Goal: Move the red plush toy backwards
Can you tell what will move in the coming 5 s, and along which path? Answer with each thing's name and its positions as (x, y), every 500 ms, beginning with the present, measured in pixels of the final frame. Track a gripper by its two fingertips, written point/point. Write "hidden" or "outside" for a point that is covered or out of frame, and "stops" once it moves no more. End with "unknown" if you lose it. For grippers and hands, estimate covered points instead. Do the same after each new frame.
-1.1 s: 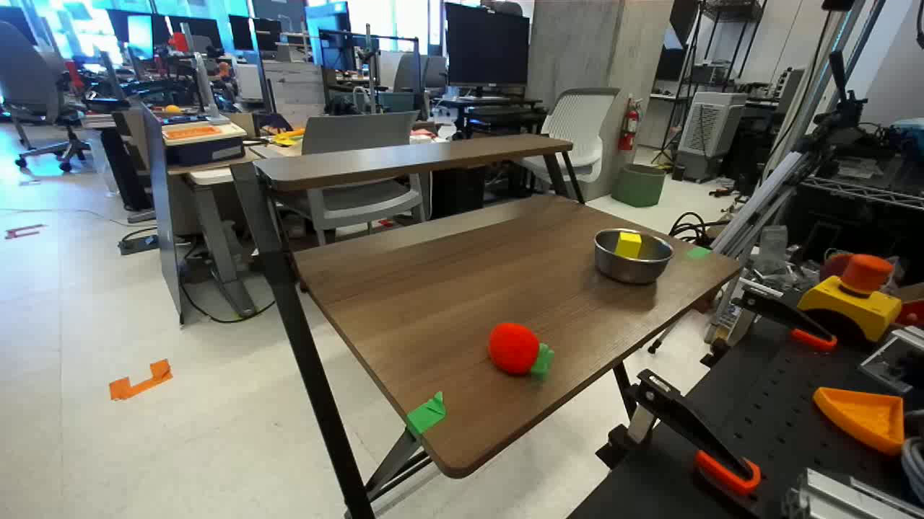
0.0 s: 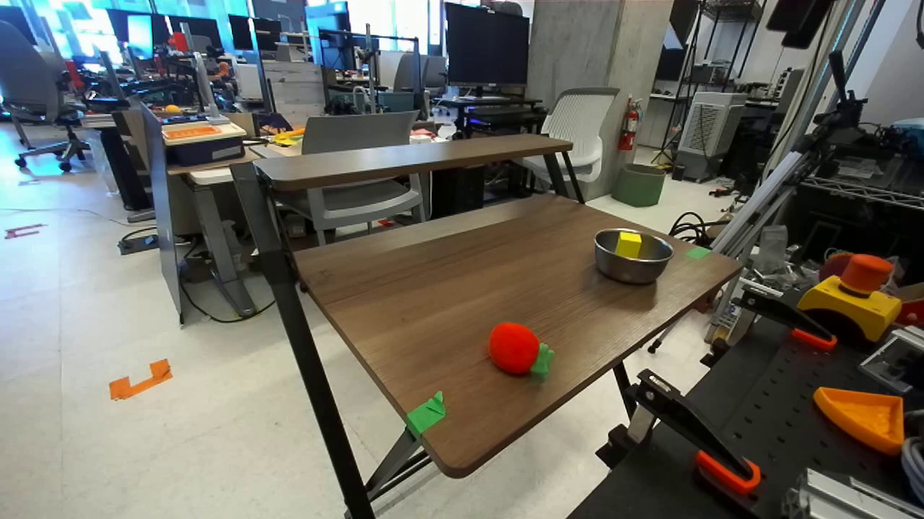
red plush toy with green leaves: (520, 350) (520, 350) (520, 350) (520, 350) (520, 350) (515, 355) (509, 338) (511, 287) (514, 231) (515, 193) (505, 229)
gripper: (795, 48)/(783, 34) (666, 169)/(636, 181) (583, 264)/(541, 290) (523, 303)/(476, 330) (515, 343)/(465, 374) (507, 351)/(474, 369) (488, 345)/(481, 348) (472, 266)/(467, 267) (492, 173)/(487, 173) (506, 200)/(502, 200) (497, 236)/(490, 237)

